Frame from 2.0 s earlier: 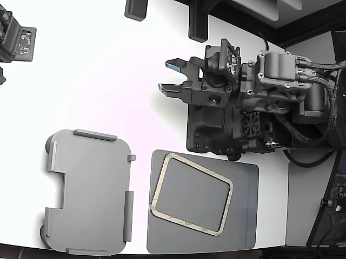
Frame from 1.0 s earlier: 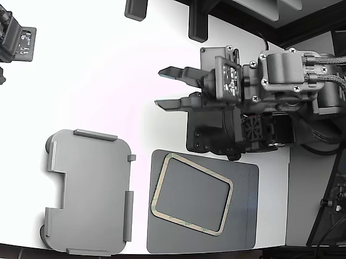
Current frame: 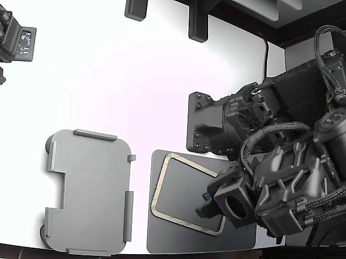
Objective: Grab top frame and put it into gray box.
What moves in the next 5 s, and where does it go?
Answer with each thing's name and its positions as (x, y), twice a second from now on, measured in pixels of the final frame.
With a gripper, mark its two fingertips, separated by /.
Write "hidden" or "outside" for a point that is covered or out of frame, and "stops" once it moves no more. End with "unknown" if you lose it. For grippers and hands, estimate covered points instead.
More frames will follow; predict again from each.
tan rectangular frame: (193, 195) (193, 195) (193, 195) (193, 195) (193, 195) (193, 195) (193, 195) (197, 196) (203, 206) (193, 224) (166, 243)
black robot gripper: (203, 196)/(196, 211) (204, 206)/(198, 221) (206, 216)/(201, 232) (206, 223)/(202, 239) (202, 221)/(198, 236) (200, 221)/(196, 235) (199, 223)/(197, 234) (202, 228)/(199, 235) (199, 239)/(197, 243) (179, 236)/(177, 239) (156, 206)/(155, 215)

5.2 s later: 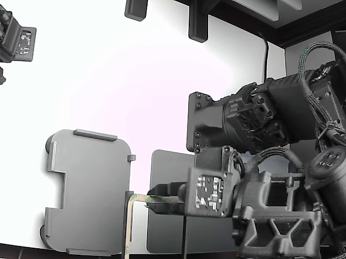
tan rectangular frame: (155, 250) (130, 226) (104, 201) (94, 197) (92, 194) (91, 192) stops
black robot gripper: (147, 194)/(146, 205) (139, 189)/(137, 194) (130, 183)/(129, 182) (123, 182)/(122, 181) (120, 180)/(119, 178) stops

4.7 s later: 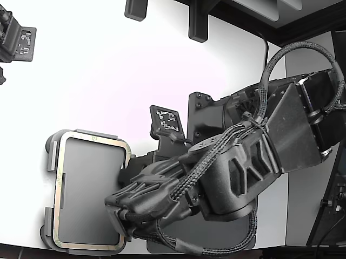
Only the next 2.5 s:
black robot gripper: (119, 178)/(118, 176) (119, 179)/(117, 176) (119, 179)/(117, 176) (120, 180)/(115, 176) (112, 162)/(101, 158) (143, 59)/(131, 79)

